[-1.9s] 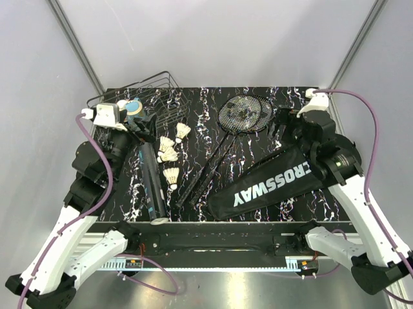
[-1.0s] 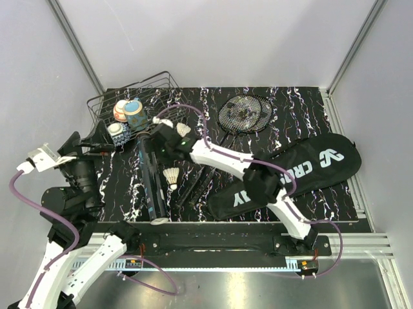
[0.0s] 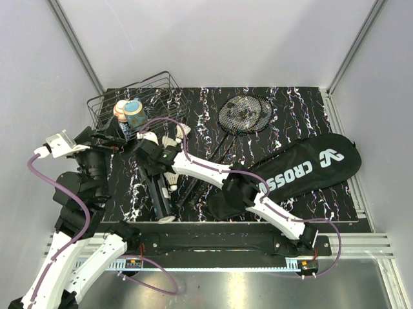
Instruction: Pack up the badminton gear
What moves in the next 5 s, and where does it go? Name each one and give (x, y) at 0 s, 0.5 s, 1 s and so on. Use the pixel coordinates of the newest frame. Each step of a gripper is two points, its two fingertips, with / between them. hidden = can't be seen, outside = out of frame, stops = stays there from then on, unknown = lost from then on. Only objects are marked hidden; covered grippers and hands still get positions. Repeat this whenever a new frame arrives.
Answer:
black shuttlecock tube: (156, 181) (165, 157) (216, 149) (224, 154) (232, 159) (235, 160) (236, 159) (237, 158) (240, 162) (239, 154) (236, 148)
clear plastic tube lid: hidden (159, 91) (209, 96) (206, 114) (202, 132) (204, 135) (205, 135) (206, 135) (205, 134) hidden hidden
left gripper: (116, 117)/(89, 127) (99, 123)/(74, 134) (120, 122)/(98, 131) (159, 128)/(147, 131) (198, 135)/(195, 132) (206, 137)/(205, 133) (208, 138)/(206, 134) (209, 139)/(207, 135) (206, 139)/(204, 135) (180, 149)/(180, 145) (151, 168)/(155, 164)
right gripper: (145, 174)/(161, 170) (156, 155)/(173, 152) (207, 151)/(224, 148) (214, 157)/(228, 148) (221, 162)/(233, 149) (223, 163)/(235, 148) (224, 162)/(236, 148) (225, 160)/(236, 146) (226, 163)/(238, 148) (226, 155)/(239, 141) (226, 153)/(237, 138)

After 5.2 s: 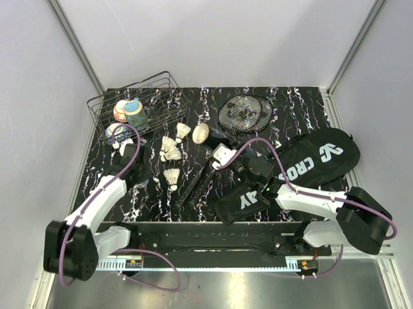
black shuttlecock tube: (235, 151) (239, 152) (240, 154) (240, 154) (237, 156) (232, 160) (230, 158) (228, 156) stops
white shuttlecock: (172, 178) (172, 178) (172, 178) (172, 181) (167, 160) (174, 138) (180, 137) (186, 136) (186, 135) (187, 135) hidden
black Crossway racket bag: (291, 173) (291, 173) (291, 173) (291, 173) (291, 174) (294, 180) stops
left gripper: (141, 182)/(147, 178) (138, 179)/(152, 173) (166, 168)/(178, 167) (170, 173)/(175, 173) (165, 155)/(167, 152) (169, 134)/(168, 131) (177, 133)/(175, 130) (184, 132)/(183, 129) (190, 136)/(188, 132) (196, 140)/(194, 136) (207, 144)/(206, 140)
right gripper: (226, 157)/(236, 141) (230, 157)/(240, 141) (230, 159)/(241, 143) (230, 159)/(241, 143) (227, 161)/(237, 144) (218, 165)/(226, 147) (217, 163)/(226, 145) (216, 161)/(226, 143) stops

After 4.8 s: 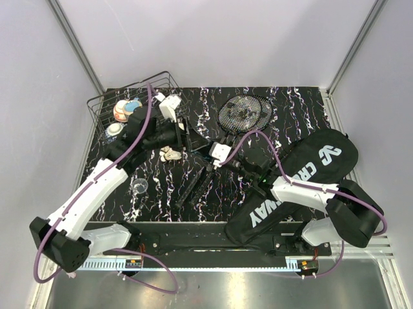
white shuttlecock: hidden hidden (191, 134) (193, 133) (195, 133) (193, 136) (188, 144) hidden (192, 144) stops
white shuttlecock: (172, 154) (172, 154) (172, 154) (172, 154) (172, 154) (172, 149) (173, 135) (182, 144) (183, 147) (182, 149) (181, 152)
white shuttlecock: (167, 145) (167, 145) (167, 145) hidden hidden hidden (145, 144) hidden hidden hidden hidden
left gripper: (209, 144)/(208, 140) (186, 141)/(184, 136) (156, 140)/(156, 132) (164, 147)/(169, 142) (171, 154)/(179, 151) (171, 149)/(173, 146) (167, 136)/(166, 133) (178, 144)/(178, 141) (178, 148)/(177, 145) (177, 151)/(177, 148) (177, 154)/(176, 150)

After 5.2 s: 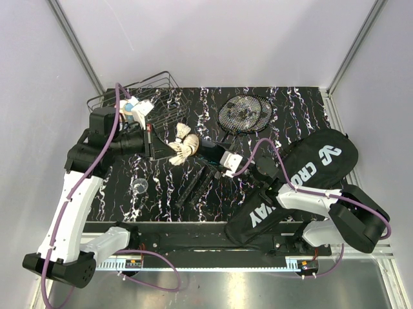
white shuttlecock: (181, 153) (187, 148) (187, 148) (188, 148) (188, 149) (189, 148) (193, 141) (201, 137) (204, 136) (203, 137) (196, 142)
white shuttlecock: (182, 132) (182, 132) (182, 132) (182, 132) (182, 132) (182, 132) (182, 132) (182, 133) (180, 138) (171, 138) (165, 127)
left gripper: (177, 154)/(176, 151) (189, 150)/(188, 147) (189, 151)/(188, 147) (185, 150)/(184, 147) (191, 150)/(190, 147) (184, 151)/(184, 146) (156, 145)/(160, 138) (180, 134)/(188, 125) (185, 129)/(194, 120) (173, 132)/(178, 127) (159, 125)/(160, 122)
right gripper: (218, 169)/(227, 149) (217, 170)/(227, 150) (216, 170)/(226, 150) (217, 170)/(227, 150) (217, 171)/(227, 151) (217, 171)/(227, 151) (219, 168)/(230, 148) (224, 167)/(237, 149) (225, 167)/(239, 149) (225, 168)/(239, 149) (221, 170)/(233, 150)

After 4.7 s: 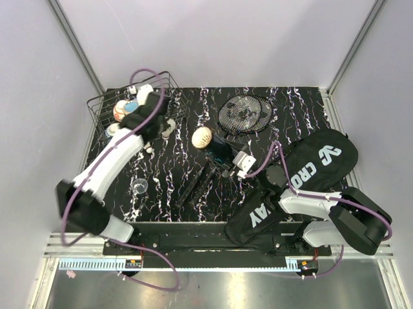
white shuttlecock: (202, 138) (192, 144) (192, 147) hidden hidden hidden hidden hidden hidden hidden hidden
white shuttlecock: (145, 144) (145, 144) (145, 144) hidden hidden hidden hidden (145, 144) hidden hidden (175, 152)
white shuttlecock: (168, 128) (163, 127) (187, 136) (191, 143) stops
left gripper: (165, 128)/(168, 124) (156, 124)/(154, 120) (180, 131)/(179, 128) (189, 140)/(188, 137) (195, 143)/(194, 139) (196, 144)/(195, 139) (161, 146)/(168, 139) (148, 146)/(161, 139) (147, 147)/(160, 141) (159, 163)/(171, 156) (166, 155)/(175, 148)
right gripper: (225, 168)/(238, 149) (219, 171)/(230, 150) stops

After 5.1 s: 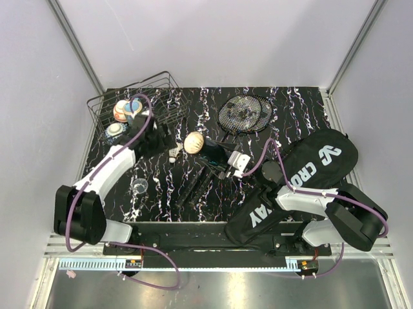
white shuttlecock: (175, 152) (167, 151) (165, 151) (165, 151) (163, 155) (159, 140) (168, 132) (188, 141) (189, 143) stops
left gripper: (166, 149)/(174, 143) (159, 144)/(173, 141) (157, 138)/(170, 135) (159, 140)/(172, 137) (159, 147)/(167, 145) (157, 135)/(158, 132) (171, 130)/(169, 126) (198, 143)/(197, 139) (183, 134)/(183, 129) (200, 141)/(200, 137) (179, 148)/(179, 142)

